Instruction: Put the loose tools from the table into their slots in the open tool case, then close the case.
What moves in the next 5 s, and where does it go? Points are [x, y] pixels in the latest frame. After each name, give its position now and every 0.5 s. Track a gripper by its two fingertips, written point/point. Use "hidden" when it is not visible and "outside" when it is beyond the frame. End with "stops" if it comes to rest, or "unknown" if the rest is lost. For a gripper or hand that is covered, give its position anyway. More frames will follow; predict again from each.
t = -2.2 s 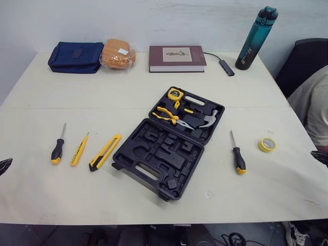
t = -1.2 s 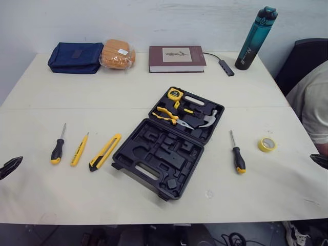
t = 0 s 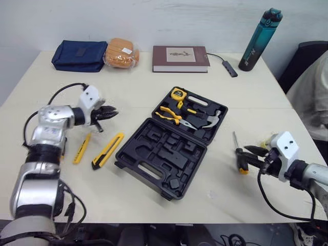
black tool case: [170, 141] [171, 142] [173, 142] [174, 145] [174, 152] [174, 160] [173, 165] [171, 166] [171, 166] [174, 166] [175, 166]
left gripper: [115, 108]/[118, 112] [129, 111]/[131, 115] [143, 114]/[144, 117] [149, 121]/[150, 124] [144, 133]/[145, 136] [140, 145]/[140, 148] [136, 153]/[135, 156] [132, 156]/[131, 159] [126, 154]/[127, 157] [51, 164]/[69, 169] [14, 170]/[36, 175]
right gripper: [239, 154]/[244, 147] [227, 153]/[231, 148] [216, 153]/[218, 149] [208, 153]/[209, 150] [207, 154]/[208, 151] [207, 155]/[207, 152] [205, 155]/[206, 152] [202, 154]/[203, 152] [209, 153]/[209, 150] [257, 155]/[269, 141] [291, 155]/[309, 142]

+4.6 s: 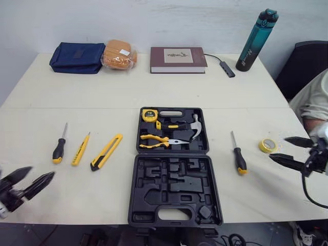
black and yellow screwdriver: [59, 147] [59, 147] [59, 147] [59, 147] [60, 146] [82, 138] [115, 134] [162, 156] [167, 161] stops
left gripper: [32, 167]/[54, 172] [9, 171]/[31, 175] [12, 163]/[37, 164] [38, 158]/[62, 158] [55, 152]/[67, 152] [78, 140]/[86, 145] [109, 134]/[113, 142] [151, 153]/[152, 162] [156, 158]/[157, 166] [156, 159]/[157, 167] [159, 158]/[158, 170]
right gripper: [269, 156]/[284, 139] [296, 155]/[315, 143] [269, 143]/[285, 125] [209, 143]/[209, 110] [184, 144]/[181, 108] [186, 146]/[183, 114] [195, 154]/[194, 124] [218, 177]/[219, 149] [220, 179]/[222, 152] stops

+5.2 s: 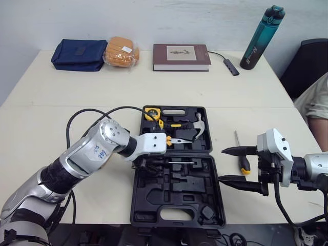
left gripper: [161, 158]/[160, 172] [169, 158]/[167, 164] [169, 156]/[168, 158] [167, 160]/[166, 163] [167, 162]/[166, 165] [170, 163]/[169, 166] [135, 161]/[138, 165] [57, 156]/[73, 162] [26, 151]/[47, 159] [74, 134]/[88, 151] [133, 123]/[139, 151]
right gripper: [217, 178]/[221, 152] [216, 177]/[220, 150] [213, 174]/[217, 147] [213, 174]/[217, 147] [213, 175]/[217, 148] [212, 176]/[217, 149] [231, 175]/[239, 151] [281, 171]/[298, 155] [313, 167]/[327, 156] [290, 164]/[308, 155] [250, 164]/[272, 158]

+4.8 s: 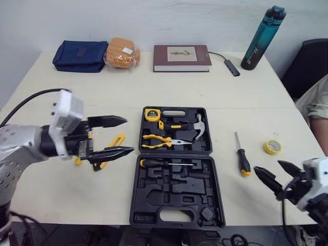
black and yellow screwdriver: [238, 155] [236, 147] [233, 138] [216, 141] [186, 158] [189, 168] [188, 171] [187, 173] stops
left gripper: [127, 120]/[134, 149] [142, 126]/[145, 155] [157, 132]/[156, 161] [159, 142]/[156, 173] [143, 157]/[142, 189] [140, 161]/[138, 194] [142, 159]/[141, 191] [145, 157]/[143, 188] [149, 154]/[148, 185] [151, 153]/[149, 184] [150, 151]/[150, 180]
right gripper: [254, 168]/[278, 161] [244, 159]/[264, 153] [235, 151]/[250, 144] [218, 152]/[226, 144] [195, 167]/[196, 154] [198, 177]/[199, 161] [194, 177]/[195, 156] [189, 177]/[190, 151] [180, 174]/[182, 166] [180, 174]/[181, 170] [181, 175]/[182, 171]

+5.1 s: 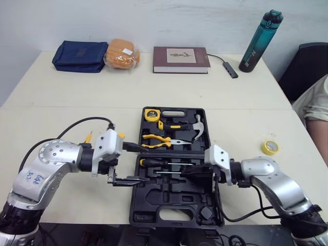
yellow voltage tester pen: [80, 150] [80, 150] [80, 150] [80, 150] [80, 150] [83, 149] [86, 147] [104, 143] [151, 171] [165, 179] [165, 179]
left gripper: [150, 150]/[150, 179] [57, 155]/[77, 166] [60, 153]/[80, 161] [64, 152]/[83, 156] [67, 151]/[86, 152] [74, 150]/[88, 151] [81, 149]/[89, 151] [97, 145]/[103, 151] [143, 168]/[145, 177] [156, 175]/[157, 184] [157, 175]/[158, 184]
right gripper: [181, 175]/[182, 171] [265, 155]/[281, 141] [245, 156]/[255, 135] [225, 157]/[229, 129] [204, 158]/[203, 124] [200, 158]/[199, 123] [195, 157]/[194, 123] [197, 170]/[196, 135] [211, 193]/[208, 160] [215, 200]/[213, 167] [214, 195]/[213, 164]

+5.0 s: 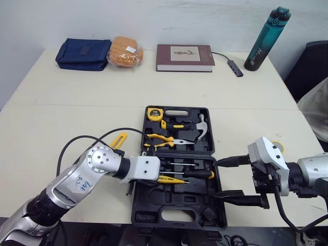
left gripper: [157, 175]/[158, 184] [155, 175]/[156, 185] [153, 175]/[153, 186] [164, 168]/[158, 184] [166, 174]/[163, 179] [163, 176]/[161, 179] [163, 176]/[161, 179] [136, 151]/[140, 166] [47, 150]/[68, 161] [48, 146]/[70, 156] [89, 149]/[107, 159]
right gripper: [214, 195]/[213, 164] [212, 195]/[212, 164] [211, 195]/[210, 165] [207, 193]/[206, 162] [204, 193]/[203, 161] [203, 192]/[202, 161] [203, 190]/[202, 159] [223, 171]/[230, 148] [289, 163]/[308, 151] [292, 159]/[309, 146] [223, 147]/[231, 120]

